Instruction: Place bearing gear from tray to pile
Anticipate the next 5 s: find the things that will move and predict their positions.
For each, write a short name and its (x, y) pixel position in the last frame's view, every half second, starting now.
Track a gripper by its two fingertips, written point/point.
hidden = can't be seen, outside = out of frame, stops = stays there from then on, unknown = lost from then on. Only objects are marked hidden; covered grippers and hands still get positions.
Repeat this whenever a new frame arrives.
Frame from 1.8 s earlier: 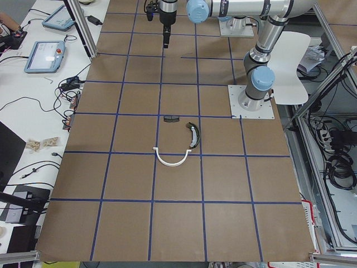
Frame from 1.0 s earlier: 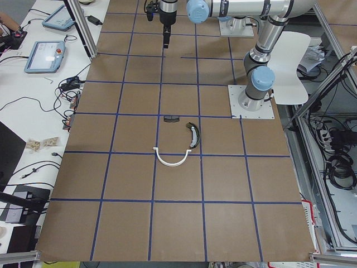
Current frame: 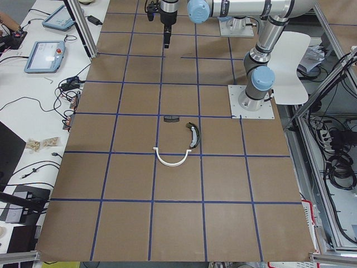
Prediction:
small black bearing gear: hidden hidden hidden hidden (158, 31) (163, 40) (170, 53) (174, 61) (174, 62) stops
robot's right gripper: outside outside outside outside (155, 24)/(156, 23) (163, 44)/(164, 43) (173, 59)/(175, 58) (170, 60)/(173, 57) (159, 42)/(163, 35) (156, 11)/(159, 5) outside

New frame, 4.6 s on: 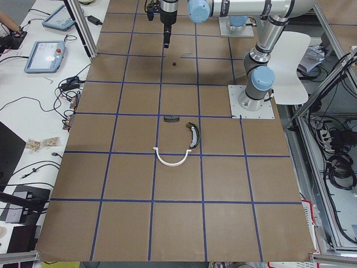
small black bearing gear: (174, 64) (174, 64) (174, 64) (174, 64) (174, 64) (174, 64) (174, 64) (174, 65) (173, 70) (169, 88) (164, 106)
robot's left gripper: (166, 48)/(167, 37) (168, 50)/(169, 39) (175, 52)/(174, 40) (179, 61)/(176, 51) (176, 70)/(174, 60) (175, 69)/(173, 60) (175, 69)/(173, 60) (175, 68)/(174, 64) (173, 67)/(172, 65) (168, 81)/(167, 78) (164, 105)/(163, 103)
robot's right gripper: (158, 5)/outside outside outside outside outside outside outside outside outside outside outside

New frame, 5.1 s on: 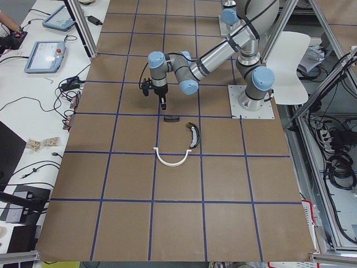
small black bearing gear: (164, 108) (166, 117) (167, 127) stops
small black bearing gear: hidden hidden (162, 41) (168, 54) (171, 61) (173, 64) (173, 65) (173, 65) (173, 65) hidden hidden
robot's left gripper: (164, 108)/(164, 106) (166, 127)/(166, 123) (167, 130)/(167, 125) (165, 129)/(165, 117) (153, 107)/(154, 95) (149, 77)/(149, 66) (159, 53)/(159, 44) (170, 60)/(170, 51) (175, 65)/(174, 56) (175, 68)/(174, 59) (174, 70)/(173, 62)
robot's right gripper: outside (162, 9)/(163, 7) (162, 39)/(164, 38) (168, 58)/(169, 57) (172, 62)/(175, 59) (162, 45)/(167, 40) (162, 15)/(166, 9) (168, 1)/outside outside stops

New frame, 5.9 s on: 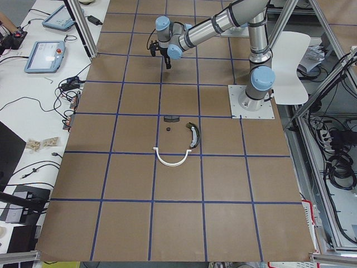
small black bearing gear: (169, 67) (166, 85) (163, 103) (162, 118) (164, 125) (166, 132) (167, 133) stops
robot's left gripper: (169, 70)/(168, 67) (162, 78)/(161, 75) (163, 101)/(163, 97) (162, 122)/(162, 118) (162, 134)/(162, 130) (166, 136)/(166, 131) (166, 134)/(165, 130) (165, 137)/(165, 124) (160, 113)/(161, 99) (161, 65)/(161, 52) (165, 37)/(166, 26)

